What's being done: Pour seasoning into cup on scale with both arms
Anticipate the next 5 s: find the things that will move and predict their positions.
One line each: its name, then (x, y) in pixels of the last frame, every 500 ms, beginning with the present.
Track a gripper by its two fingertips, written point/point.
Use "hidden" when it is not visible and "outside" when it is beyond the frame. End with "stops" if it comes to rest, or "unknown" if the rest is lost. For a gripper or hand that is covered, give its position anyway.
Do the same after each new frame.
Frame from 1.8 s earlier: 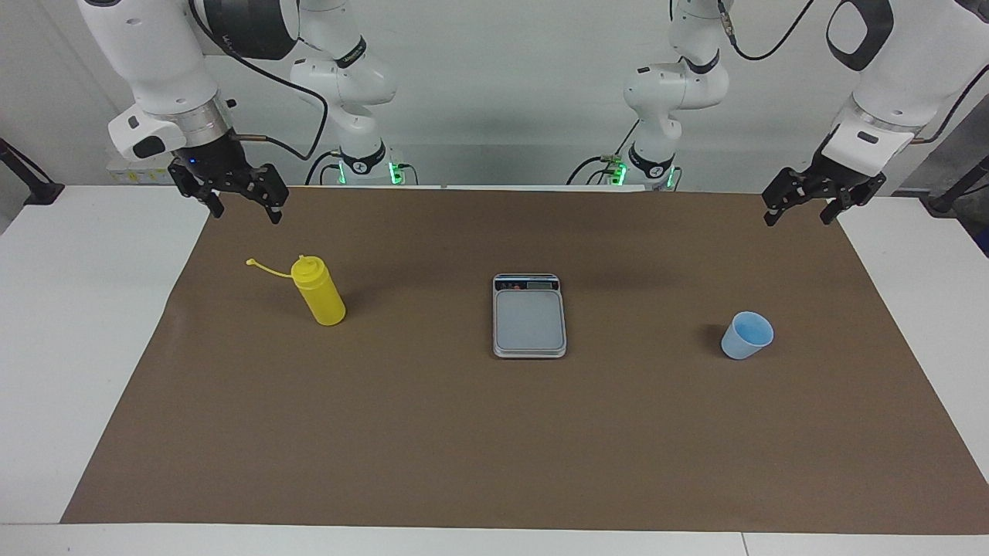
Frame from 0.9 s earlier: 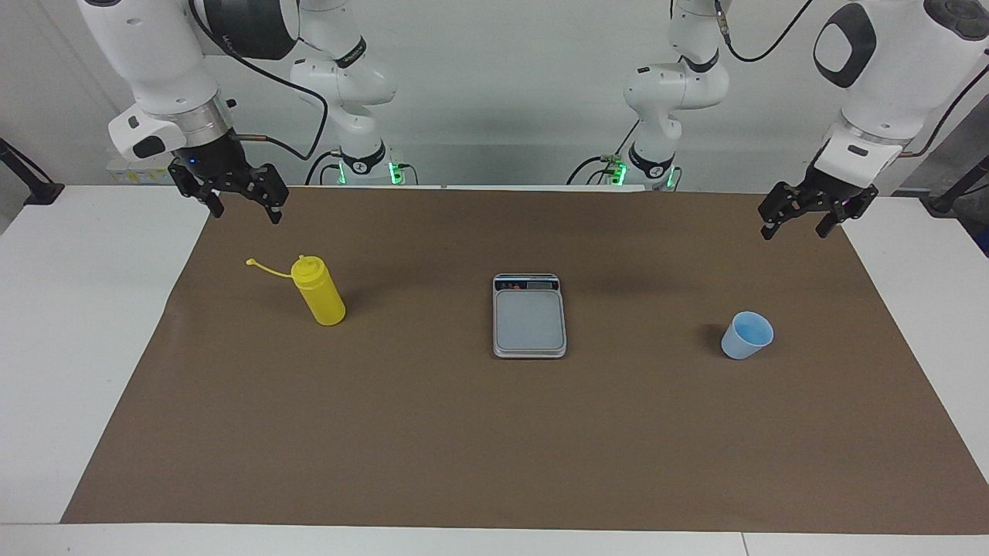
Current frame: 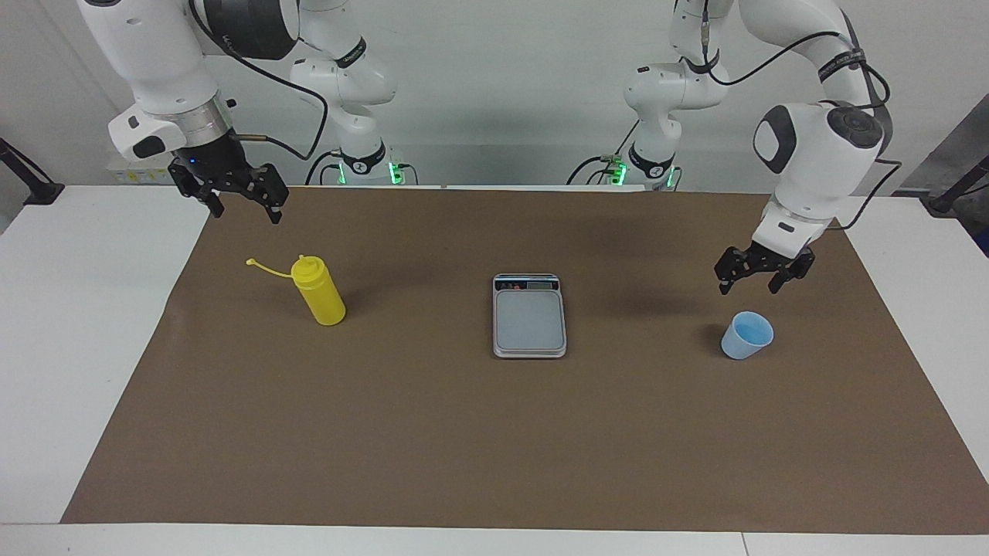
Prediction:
light blue cup: (746, 335) (746, 335) (746, 335) (746, 335) (746, 335) (746, 335) (746, 336) (745, 338) (705, 327) (627, 293) (574, 274)
robot's left gripper: (726, 292)/(771, 291) (714, 310)/(760, 309) (711, 321)/(755, 320) (706, 330)/(749, 330) (705, 333)/(746, 333) (718, 336)/(737, 336) (728, 337)/(738, 337) (731, 337)/(733, 337) (692, 326)/(693, 326) (609, 295)/(611, 295) (548, 271)/(550, 271)
robot's right gripper: (221, 213)/(274, 219) (221, 213)/(274, 219) (206, 212)/(259, 220) (186, 209)/(238, 219) (193, 210)/(244, 219) (229, 212)/(283, 219) stops

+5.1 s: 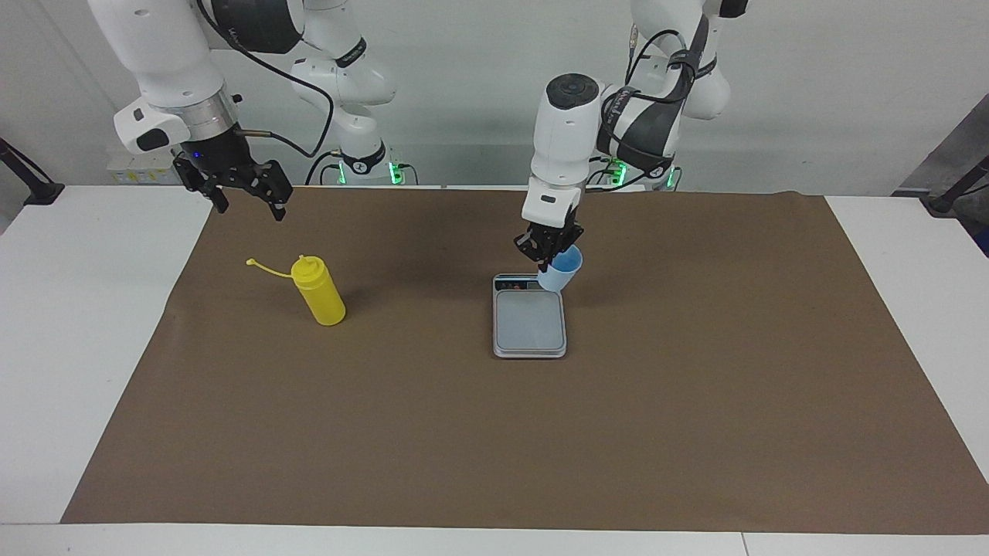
light blue cup: (559, 269) (549, 284) (535, 293) (535, 300) (536, 307) stops
robot's left gripper: (543, 271)/(544, 270) (532, 288)/(533, 288) (516, 297)/(518, 297) (518, 302)/(519, 301) (517, 311)/(519, 311) (515, 314)/(523, 311) (519, 309)/(529, 306) (517, 310)/(528, 306) (527, 296)/(537, 292) (592, 259)/(604, 256) (720, 216)/(732, 216)
robot's right gripper: (225, 209)/(278, 216) (225, 208)/(278, 216) (226, 209)/(279, 216) (230, 212)/(284, 216) (232, 213)/(286, 217) (234, 215)/(287, 218) (235, 219)/(290, 219) (236, 230)/(288, 220) (251, 237)/(297, 219) (259, 254)/(300, 230) (277, 272)/(311, 244)

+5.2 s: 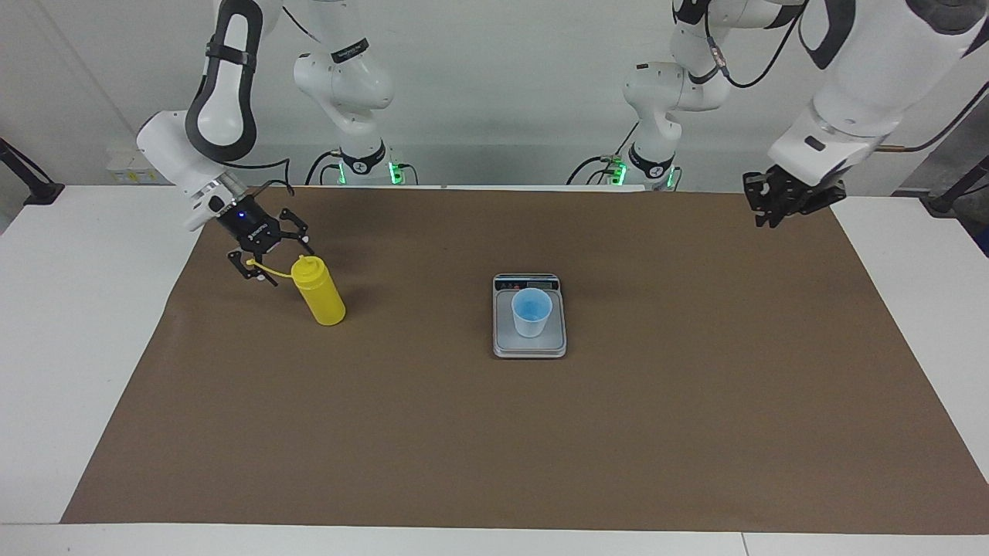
yellow squeeze bottle: (318, 290) (318, 290) (321, 292) (321, 293) (329, 296) (361, 295) (396, 290) (420, 288) (432, 290) (440, 295) (440, 301)
robot's left gripper: (762, 221)/(774, 222) (773, 250)/(785, 251) (731, 238)/(752, 238) (721, 234)/(744, 235) (736, 226)/(783, 226) (749, 225)/(800, 222) stops
robot's right gripper: (279, 284)/(312, 255) (291, 301)/(324, 271) (311, 310)/(344, 281) (317, 310)/(342, 288) (325, 310)/(344, 294) (362, 313)/(380, 297) (397, 308)/(414, 293) (414, 302)/(428, 289) (433, 305)/(442, 293) (443, 308)/(446, 299) (445, 313)/(445, 305)

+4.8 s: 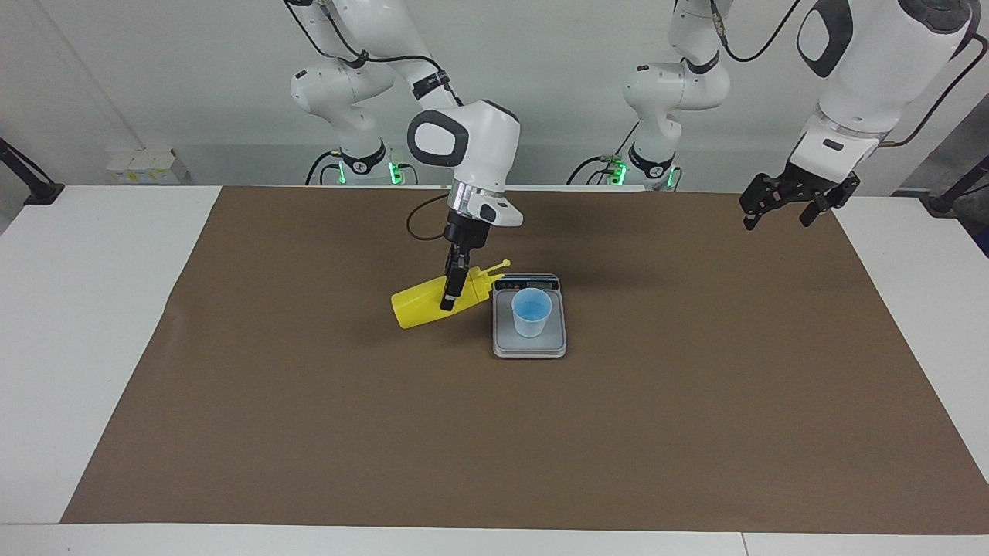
yellow squeeze bottle: (442, 298) (446, 304) (459, 306) (461, 307) (464, 307) (462, 290) (449, 278) (421, 278) (392, 284) (363, 293) (346, 297)
robot's right gripper: (446, 311)/(445, 302) (445, 318)/(443, 312) (464, 321)/(460, 316) (464, 320)/(461, 317) (466, 319)/(464, 316) (466, 303)/(469, 299) (447, 290)/(457, 282) (416, 294)/(430, 284) (393, 300)/(409, 287) (357, 311)/(373, 295) (346, 312)/(361, 296)

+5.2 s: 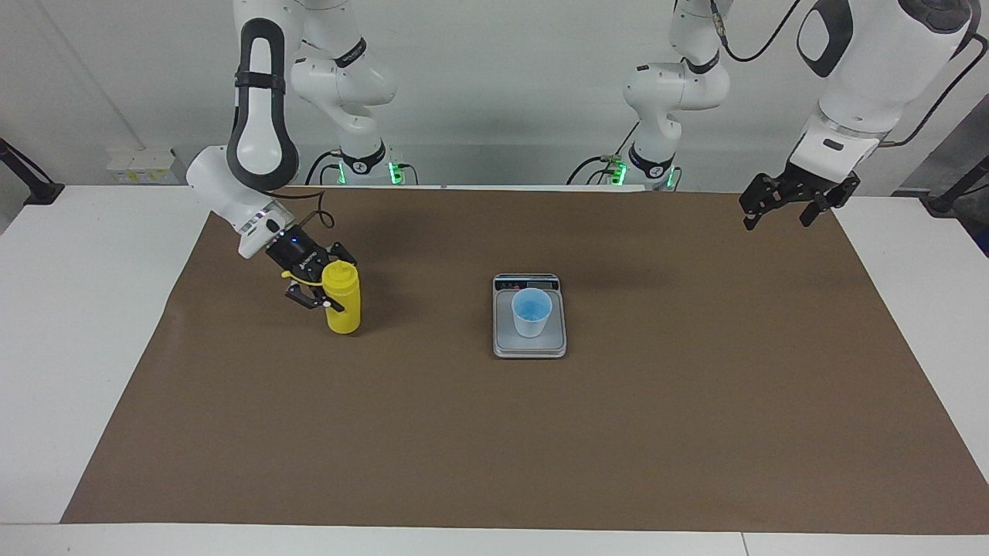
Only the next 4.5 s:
robot's right gripper: (344, 311)/(358, 295) (327, 313)/(349, 288) (296, 313)/(327, 284) (255, 302)/(282, 274) (206, 287)/(234, 256) (202, 270)/(245, 239) (209, 246)/(265, 226) (225, 229)/(282, 226) (234, 216)/(287, 222) (244, 220)/(296, 227)

